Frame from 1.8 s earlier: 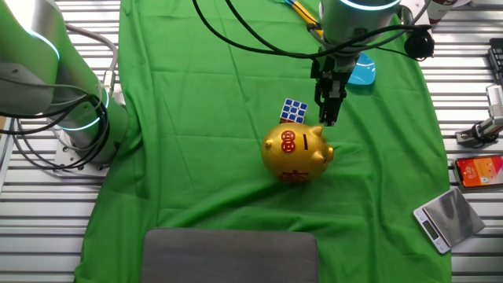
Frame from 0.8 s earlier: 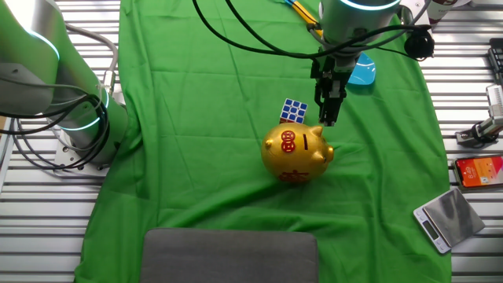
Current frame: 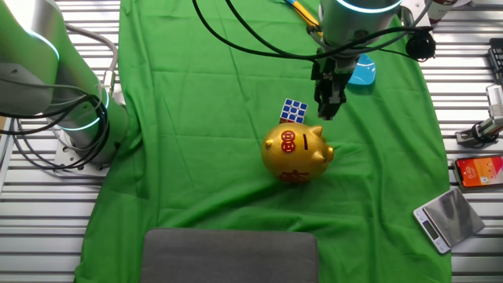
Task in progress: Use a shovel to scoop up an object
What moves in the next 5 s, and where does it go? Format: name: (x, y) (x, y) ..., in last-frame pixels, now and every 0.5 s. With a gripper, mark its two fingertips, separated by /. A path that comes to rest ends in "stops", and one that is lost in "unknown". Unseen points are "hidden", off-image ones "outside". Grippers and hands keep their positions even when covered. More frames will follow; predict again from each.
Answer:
gripper: (319, 87)/(322, 116) (320, 99)/(321, 107) (320, 103)/(320, 103) (320, 103)/(320, 103) (320, 103)/(320, 103) (320, 103)/(320, 103) (320, 103)/(320, 103) (320, 102)/(320, 102) (321, 104)/(321, 104) (336, 108)/(336, 108) (356, 102)/(356, 102)

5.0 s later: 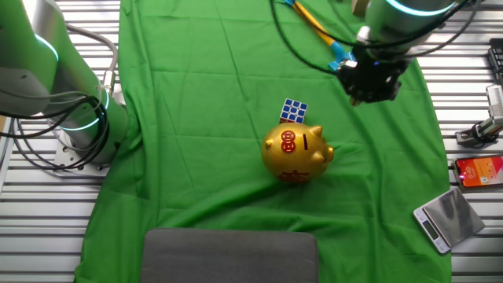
gripper: (356, 102)/(356, 102) (357, 97)/(357, 97) (358, 97)/(358, 97) (357, 97)/(357, 97) (356, 90)/(356, 90) (348, 78)/(348, 78) (334, 62)/(334, 62) (329, 59)/(329, 59) (328, 59)/(328, 59) (326, 53)/(327, 53) (320, 40)/(327, 42)

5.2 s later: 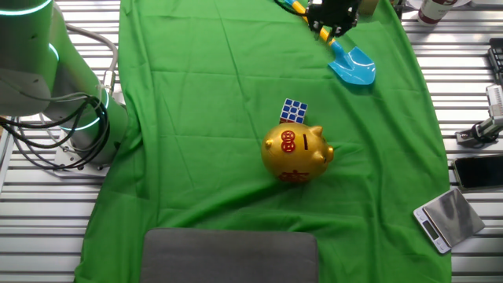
gripper: (317, 38)/(325, 40) (314, 32)/(321, 34) (312, 29)/(319, 31) (311, 29)/(318, 31) (311, 29)/(318, 31) (310, 29)/(320, 30) (308, 24)/(322, 25) (307, 25)/(321, 25) (307, 26)/(321, 26) (309, 26)/(323, 26) (313, 26)/(327, 25)

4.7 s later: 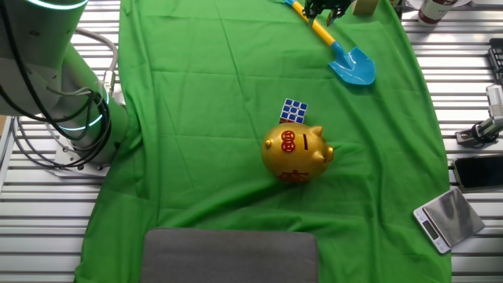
gripper: (311, 26)/(326, 26) (314, 26)/(328, 25) (317, 27)/(331, 25) (319, 28)/(334, 26) (320, 30)/(335, 29) stops

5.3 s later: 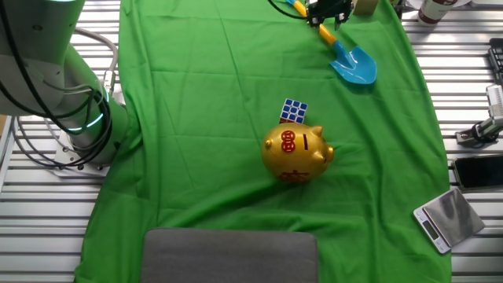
blue toy shovel with yellow handle: (334, 43) (334, 43) (334, 43) (334, 43) (333, 43) (333, 43) (328, 46) (321, 50) (315, 51) (307, 51) (300, 52)
gripper: (319, 31)/(333, 29) (319, 31)/(333, 29) (319, 31)/(333, 29) (318, 32)/(332, 29) (313, 33)/(327, 31) (312, 32)/(326, 30) (313, 31)/(324, 30) (314, 31)/(319, 31) (307, 30)/(312, 30) (300, 31)/(305, 31) (294, 33)/(299, 33)

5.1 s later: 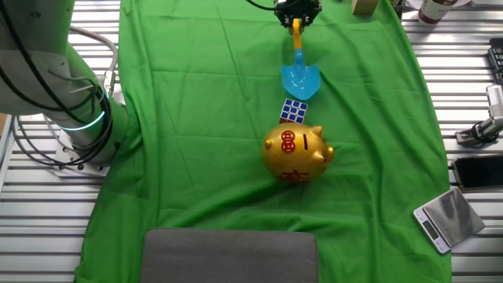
blue toy shovel with yellow handle: (299, 52) (298, 51) (298, 52) (301, 53) (301, 53) (301, 53) (301, 53) (296, 53) (288, 53) stops
gripper: (293, 33)/(298, 33) (293, 33)/(298, 33) (292, 32)/(298, 32) (286, 32)/(303, 32) (279, 28)/(299, 30) (278, 27)/(299, 29) (279, 25)/(298, 26) (283, 26)/(293, 26) (287, 24)/(292, 24) (287, 21)/(292, 22) (286, 18)/(292, 18)

